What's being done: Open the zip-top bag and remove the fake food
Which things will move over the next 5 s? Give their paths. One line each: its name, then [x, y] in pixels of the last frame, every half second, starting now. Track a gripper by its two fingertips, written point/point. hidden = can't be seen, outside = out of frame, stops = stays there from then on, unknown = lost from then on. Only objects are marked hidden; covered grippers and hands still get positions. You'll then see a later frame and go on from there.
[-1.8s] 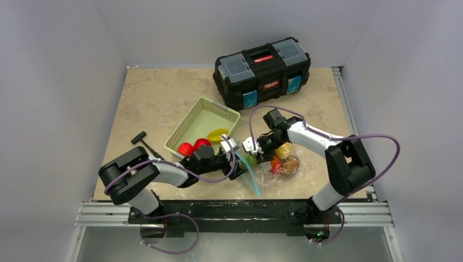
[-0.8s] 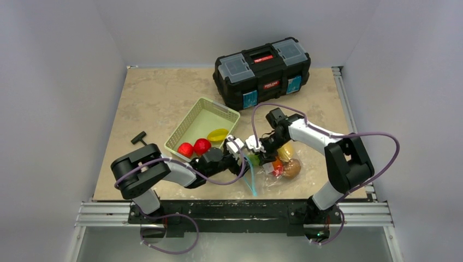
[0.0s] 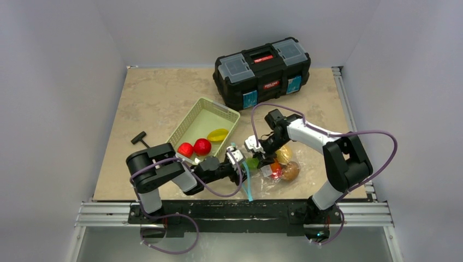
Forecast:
green fake fruit: [250, 164] [251, 164] [246, 169] [239, 172] [233, 175] [228, 177] [222, 177] [218, 170] [214, 161] [211, 150] [207, 136]
robot's left gripper: [247, 160]/[254, 173] [249, 163]/[252, 168] [241, 165]/[244, 172] [236, 170]/[239, 176] [230, 172]/[234, 179] [223, 173]/[226, 180] [217, 173]/[220, 180] [212, 167]/[216, 174] [209, 158]/[214, 164] [204, 149]/[210, 154] [201, 136]/[207, 139]
robot's right gripper: [257, 167]/[253, 161] [258, 168]/[254, 160] [263, 167]/[257, 152] stops

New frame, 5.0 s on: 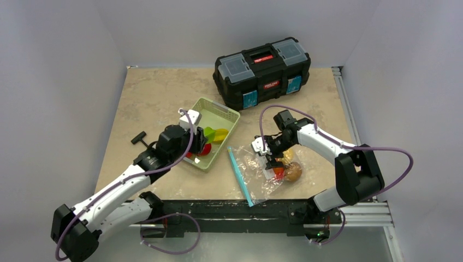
green fake fruit: [206, 135] [200, 131] [197, 129] stops
robot's left gripper: [200, 135]/[207, 138] [192, 133]/[201, 134] [184, 132]/[204, 133] [190, 142]/[208, 145] [201, 153]/[215, 159] [211, 162]/[223, 174] [214, 168]/[225, 181] [214, 174]/[227, 189] [217, 171]/[229, 188] [221, 174]/[230, 186] [225, 173]/[234, 187]
robot's right gripper: [265, 169]/[258, 152] [265, 169]/[258, 153] [265, 169]/[258, 153] [265, 169]/[258, 153] [267, 166]/[260, 149] [270, 169]/[263, 151] [272, 169]/[267, 151] [273, 168]/[269, 150] [276, 161]/[275, 144] [279, 162]/[278, 146] [282, 169]/[277, 150]

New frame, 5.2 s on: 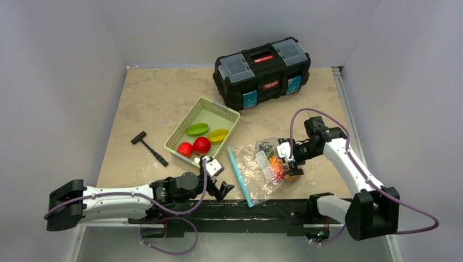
orange-red fake fruit: [276, 169] [276, 169] [277, 171] [277, 172] [275, 172] [269, 172] [265, 172] [264, 173] [263, 173] [258, 173] [252, 175]
robot's left gripper: [222, 168]/[234, 185] [208, 144]/[223, 158] [217, 171]/[223, 178] [222, 164]/[228, 171] [219, 154]/[225, 160] [228, 172]/[231, 174] [238, 174]/[241, 177] [232, 177]/[234, 180] [230, 180]/[234, 186] [233, 180]/[236, 187] [235, 180]/[237, 188]
robot's right gripper: [282, 173]/[276, 154] [280, 173]/[273, 152] [278, 171]/[272, 157] [278, 168]/[275, 160] [278, 168]/[276, 162] [277, 170]/[275, 165] [275, 173]/[273, 166] [276, 171]/[270, 156] [275, 169]/[268, 153] [269, 166]/[267, 162] [269, 167]/[267, 163]

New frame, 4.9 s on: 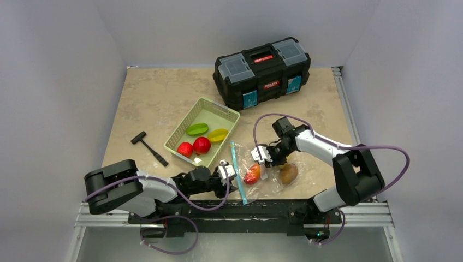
orange-red fake fruit: [252, 174] [252, 175] [252, 176] [252, 175] [252, 175] [251, 175] [249, 175] [247, 174] [242, 174] [236, 174] [225, 176]
robot's left gripper: [235, 180]/[238, 188] [234, 179]/[236, 185] [235, 179]/[238, 185] [240, 177]/[242, 185] [239, 174]/[243, 186] [242, 173]/[245, 188] [242, 171]/[247, 188] [246, 169]/[251, 186] [243, 171]/[247, 181] [235, 171]/[239, 180] [219, 173]/[224, 182]
robot's right gripper: [268, 167]/[267, 164] [269, 172]/[262, 158] [261, 175]/[253, 162] [260, 175]/[253, 163] [260, 175]/[254, 163] [257, 175]/[255, 170] [256, 175]/[254, 171] [254, 174]/[253, 173] [254, 174]/[254, 173] [258, 168]/[258, 167] [260, 168]/[260, 167]

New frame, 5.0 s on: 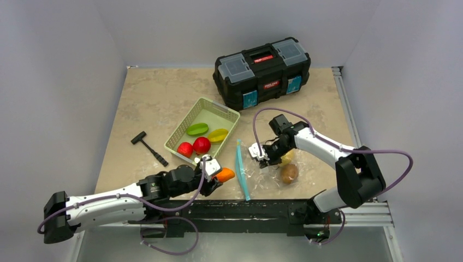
orange-red fake fruit: [224, 176] [216, 161] [211, 153] [207, 147] [208, 150] stops
robot's left gripper: [217, 173]/[223, 182] [208, 160]/[216, 168] [197, 147]/[206, 150] [200, 150]/[209, 153] [199, 149]/[212, 154] [197, 147]/[213, 153] [198, 146]/[215, 153] [202, 151]/[218, 158] [205, 153]/[220, 160] [208, 154]/[222, 162] [210, 156]/[223, 164]

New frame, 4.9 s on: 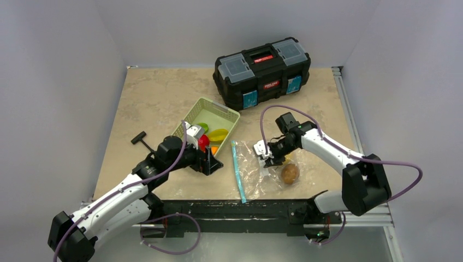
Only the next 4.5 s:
dark purple fake fruit: hidden hidden hidden hidden hidden hidden [264, 151] [263, 151] [255, 156] [251, 160]
robot's left gripper: [210, 156]/[223, 164] [214, 160]/[226, 169] [218, 164]/[230, 174] [220, 164]/[232, 175] [221, 163]/[233, 174] [222, 164]/[233, 175] [222, 164]/[233, 176] [223, 166]/[233, 176] [224, 169]/[230, 176] [225, 175]/[227, 178]
robot's right gripper: [263, 167]/[261, 161] [264, 167]/[262, 161] [265, 167]/[263, 160] [266, 166]/[263, 159] [266, 166]/[264, 159] [267, 164]/[265, 158] [268, 152]/[266, 143] [270, 153]/[267, 140] [264, 156]/[263, 152] [263, 160]/[262, 156]

